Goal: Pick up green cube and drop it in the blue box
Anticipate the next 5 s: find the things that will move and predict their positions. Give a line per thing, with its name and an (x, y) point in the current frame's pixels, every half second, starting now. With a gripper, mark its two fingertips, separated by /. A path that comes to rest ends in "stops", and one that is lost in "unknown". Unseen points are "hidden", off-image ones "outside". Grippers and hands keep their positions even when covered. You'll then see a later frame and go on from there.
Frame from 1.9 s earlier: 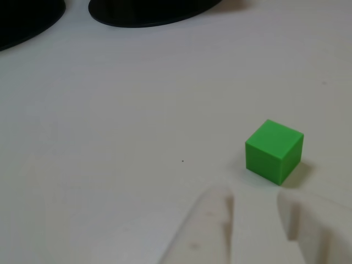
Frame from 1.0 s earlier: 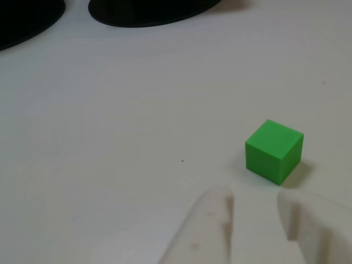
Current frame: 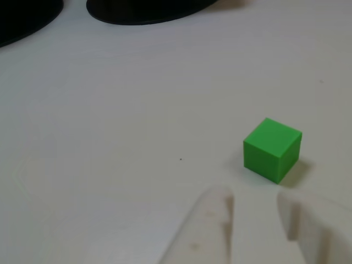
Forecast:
green cube: (272, 150) (267, 138) (269, 176) (256, 174) (241, 167) (225, 160) (230, 164) (235, 168) (236, 168) (266, 171) (304, 199)
white robot gripper: (224, 189)/(284, 193) (224, 189)/(284, 192) (224, 189)/(284, 192) (224, 189)/(284, 192) (224, 189)/(284, 192) (224, 189)/(284, 193) (224, 189)/(310, 194) (224, 189)/(336, 195) (224, 189)/(351, 196) stops

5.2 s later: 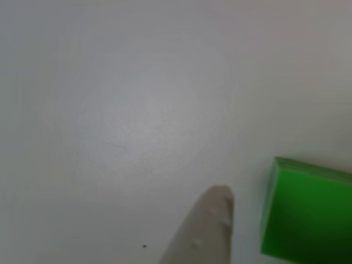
green cube: (316, 215) (318, 215) (322, 220) (322, 220) (322, 222) (300, 223) stops
white robot gripper: (224, 189)/(351, 196) (224, 189)/(351, 196) (224, 189)/(351, 196) (224, 189)/(351, 196) (224, 189)/(351, 191) (223, 189)/(332, 188) stops

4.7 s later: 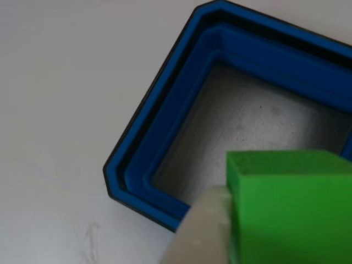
green cube: (300, 223) (300, 223) (300, 223) (275, 223) (239, 173) (202, 110) (166, 47) (170, 18) (175, 1) (180, 1) (204, 16)
white robot gripper: (223, 189)/(332, 188) (223, 189)/(332, 188) (223, 189)/(332, 188) (224, 189)/(342, 188) (224, 189)/(347, 188) (224, 189)/(349, 189) (224, 189)/(351, 190) stops

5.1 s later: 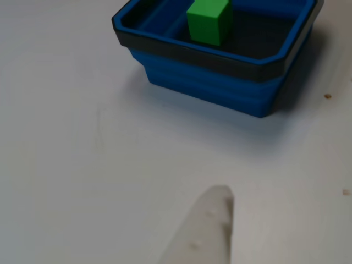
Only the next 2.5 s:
green cube: (210, 19) (276, 47) hidden hidden hidden hidden
white robot gripper: (224, 189)/(351, 190) (224, 189)/(351, 189) (224, 189)/(351, 189) (224, 189)/(351, 189) (224, 189)/(339, 190) (224, 189)/(293, 191)

